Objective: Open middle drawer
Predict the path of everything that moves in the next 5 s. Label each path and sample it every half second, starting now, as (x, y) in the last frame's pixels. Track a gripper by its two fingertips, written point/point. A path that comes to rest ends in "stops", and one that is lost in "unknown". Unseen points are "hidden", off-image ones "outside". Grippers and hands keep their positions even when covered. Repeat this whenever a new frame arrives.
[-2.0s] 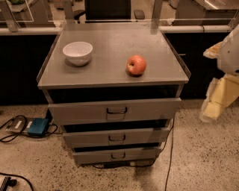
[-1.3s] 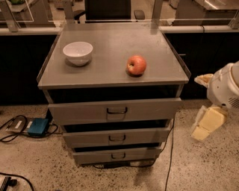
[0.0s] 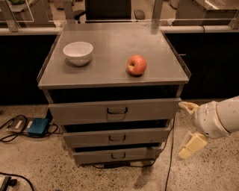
robot gripper: (179, 104)/(180, 157) (171, 119)/(170, 166) (167, 137)/(166, 176) (161, 138)/(161, 174) (156, 135)/(153, 172) (153, 132)/(148, 170) (152, 130)/(147, 168) (152, 124)/(145, 160) (151, 121)/(143, 156) (152, 123)/(143, 156) (151, 123)/(142, 155)

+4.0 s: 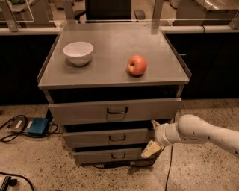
robot gripper: (151, 121)/(143, 156) (152, 123)/(143, 156) (151, 123)/(142, 155) (148, 122)/(139, 152) (146, 123)/(138, 149) (143, 127)/(139, 140) (142, 130)/(140, 139) (142, 133)/(140, 139) (142, 134)/(141, 140) (143, 134)/(142, 141) (144, 131)/(141, 144)

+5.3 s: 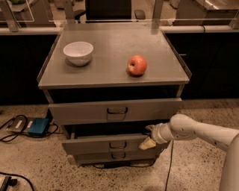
gray drawer with black handle: (117, 138) (117, 139) (117, 139) (116, 141) (116, 144) (116, 144) (116, 144) (116, 143) (116, 143) (116, 143) (116, 145)
robot gripper: (146, 128)/(140, 147) (145, 130)/(141, 146) (144, 133)/(141, 144) (144, 136)/(142, 145) (144, 143)/(143, 150) (145, 143)/(143, 150) (145, 143)/(143, 150) (147, 138)/(144, 152) (153, 129)/(145, 161) (150, 135)/(145, 157) (150, 145)/(147, 157)

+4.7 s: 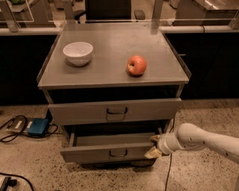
gray drawer with black handle: (116, 143) (116, 147) (116, 148) (116, 149) (117, 149) (117, 149) (117, 149) (117, 150) (117, 152) stops
robot gripper: (150, 138)/(145, 156) (150, 148)/(148, 158) (149, 151)/(149, 159) (150, 152)/(150, 160) (150, 152)/(150, 160) (151, 152)/(150, 159) (151, 152)/(150, 159) (153, 153)/(152, 162) (155, 157)/(154, 165) stops

